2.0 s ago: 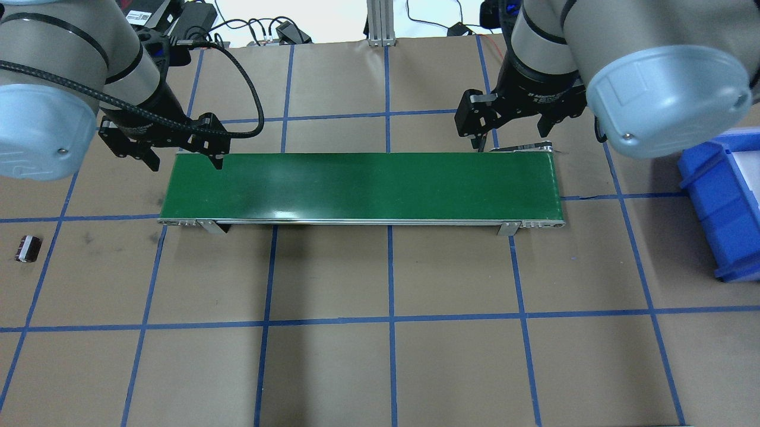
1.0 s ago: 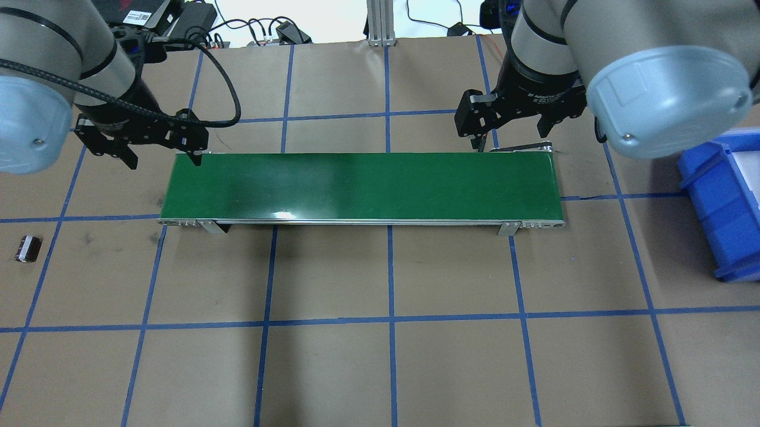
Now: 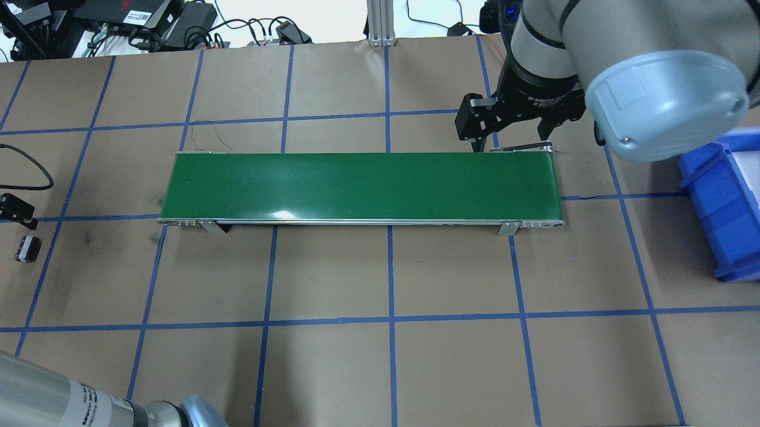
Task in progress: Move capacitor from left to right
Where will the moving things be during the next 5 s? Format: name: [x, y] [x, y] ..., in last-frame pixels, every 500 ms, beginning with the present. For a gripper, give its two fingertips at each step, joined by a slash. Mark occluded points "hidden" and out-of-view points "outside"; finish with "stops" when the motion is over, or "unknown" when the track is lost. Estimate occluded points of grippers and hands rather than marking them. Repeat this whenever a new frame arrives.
small black capacitor: [28, 249] [28, 249] [28, 249] [28, 249] [62, 225] [105, 194] [144, 166] [173, 172] [182, 175] [199, 177] [221, 177]
robot's left gripper: outside/[28, 221] outside/[34, 236] [4, 244]/[43, 242] [14, 247]/[42, 246] [8, 247]/[23, 247] [39, 193]/[54, 195] [143, 162]/[158, 165] [171, 171]/[185, 173] [175, 174]/[190, 175] [158, 162]/[194, 162] [138, 138]/[190, 142]

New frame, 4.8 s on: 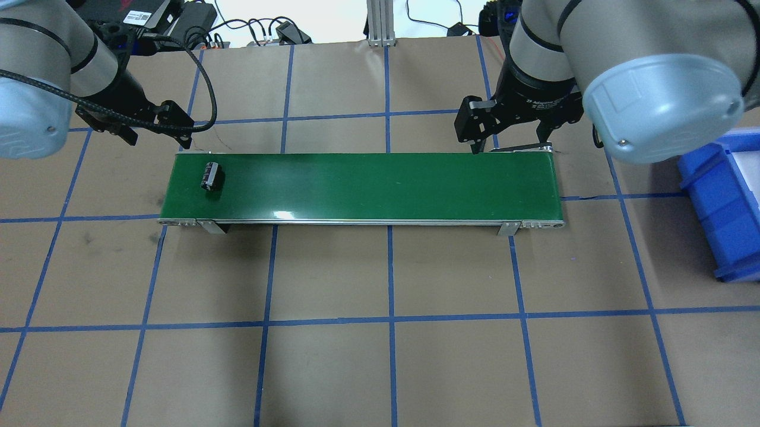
small black capacitor: [211, 177] [237, 177] [259, 177] [281, 177] [303, 177] [326, 177] [349, 177] [371, 177] [393, 177] [417, 177] [432, 177]
robot's left gripper: [138, 143]/[187, 145] [144, 147]/[200, 147] [141, 146]/[199, 146] [144, 150]/[201, 149] [145, 153]/[202, 152] stops
robot's right gripper: [473, 151]/[533, 142] [471, 158]/[527, 149] [451, 158]/[498, 151] [443, 146]/[488, 139] [444, 151]/[488, 145] [453, 161]/[496, 157] [461, 163]/[501, 167] stops

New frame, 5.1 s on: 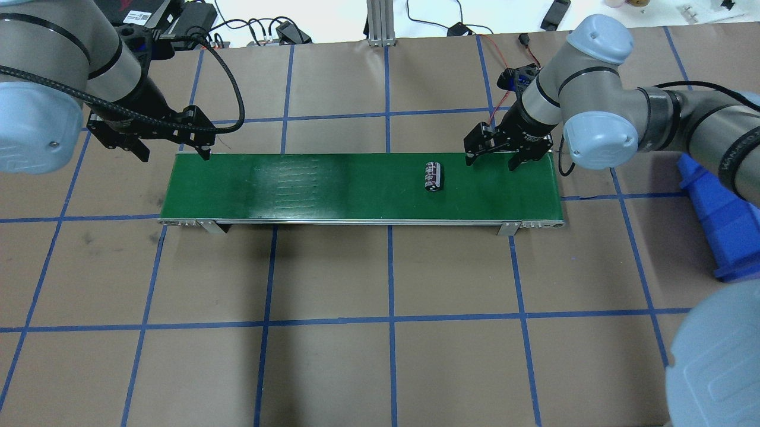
small black capacitor: [433, 177] [459, 177] [485, 177] [503, 177] [503, 177] hidden hidden hidden hidden [758, 185] [758, 185]
robot's left gripper: [149, 157]/[205, 155] [150, 157]/[206, 155] [150, 157]/[206, 155] [150, 157]/[206, 155] [151, 156]/[207, 154] [151, 156]/[207, 154] [151, 156]/[207, 154] [152, 156]/[208, 154] [179, 155]/[233, 152] [187, 156]/[240, 154] [180, 156]/[234, 156]
robot's right gripper: [466, 163]/[505, 168] [466, 163]/[505, 168] [466, 165]/[505, 170] [478, 170]/[508, 172] [488, 172]/[503, 173] [516, 132]/[532, 132] [613, 105]/[630, 101] [753, 129]/outside [746, 163]/outside [740, 182]/[754, 177] [735, 187]/[757, 180]

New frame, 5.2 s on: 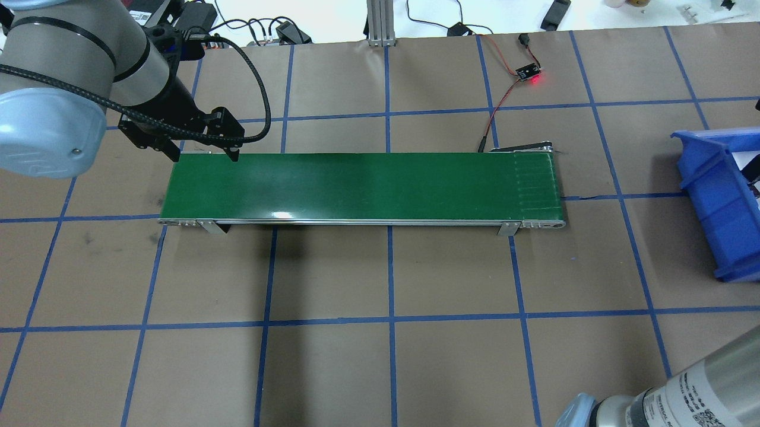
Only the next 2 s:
robot's right gripper: [741, 182]/outside [758, 157]/outside [665, 128]/[719, 119] [529, 129]/[588, 124] [489, 141]/[549, 138]

